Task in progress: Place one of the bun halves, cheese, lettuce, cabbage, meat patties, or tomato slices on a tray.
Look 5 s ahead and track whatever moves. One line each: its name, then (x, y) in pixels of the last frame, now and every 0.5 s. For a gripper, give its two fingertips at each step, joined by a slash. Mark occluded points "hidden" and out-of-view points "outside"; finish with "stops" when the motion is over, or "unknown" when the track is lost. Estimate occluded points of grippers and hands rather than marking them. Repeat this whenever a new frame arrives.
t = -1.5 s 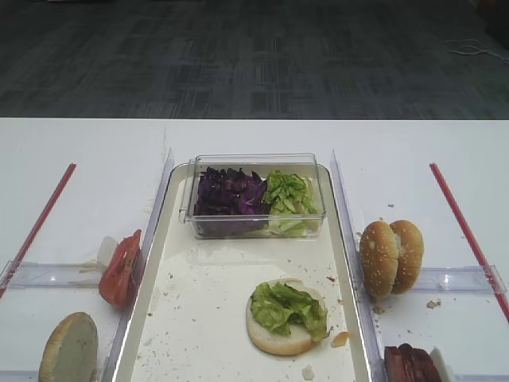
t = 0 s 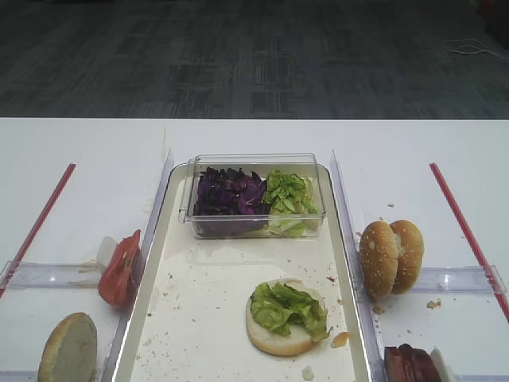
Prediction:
red tomato slice: (125, 267) (125, 267) (125, 267) (125, 267) (125, 267) (125, 267) (125, 267) (125, 268) (124, 269) (129, 266) (147, 256)
robot's left gripper: outside outside outside/(2, 252) outside/(28, 241) (93, 252)/(134, 261) (114, 261)/(154, 270) (124, 266)/(157, 274) (127, 273)/(151, 279) (128, 271)/(133, 273) (127, 261)/(129, 261) (149, 249)/(151, 250)

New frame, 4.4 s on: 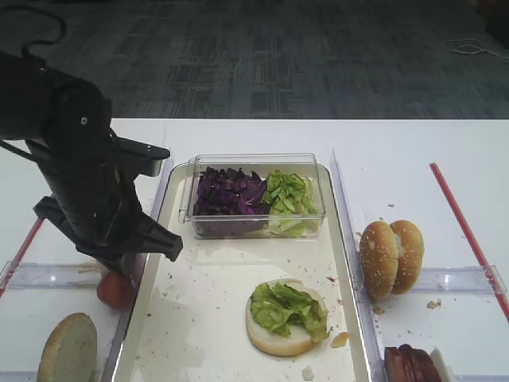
red tomato slice: (124, 269) (142, 259) (217, 237) (272, 237) (286, 266) (290, 289) (290, 293) (290, 304) (289, 308) stops
robot's left gripper: (128, 269)/(131, 270) (128, 241)/(131, 242) (239, 243)/(240, 243) (278, 242)/(279, 241) (305, 276)/(306, 276) (301, 293)/(302, 293) (302, 298)/(303, 298) (295, 299)/(310, 295) (288, 301)/(317, 293) (269, 281)/(297, 272) (269, 260)/(297, 251)

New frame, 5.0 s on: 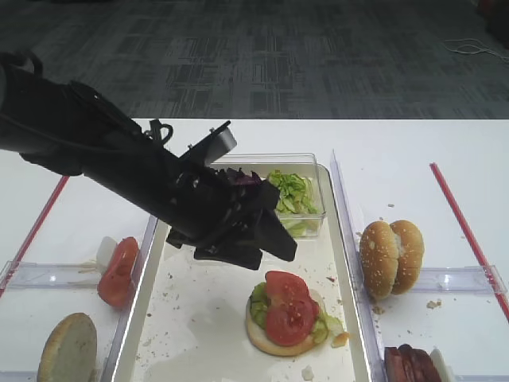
robot's left gripper: (268, 265)/(296, 256) (273, 223)/(302, 214) (190, 263)/(220, 269) (105, 257)/(133, 273) (83, 250)/(114, 264) outside/(24, 240) outside outside outside outside outside

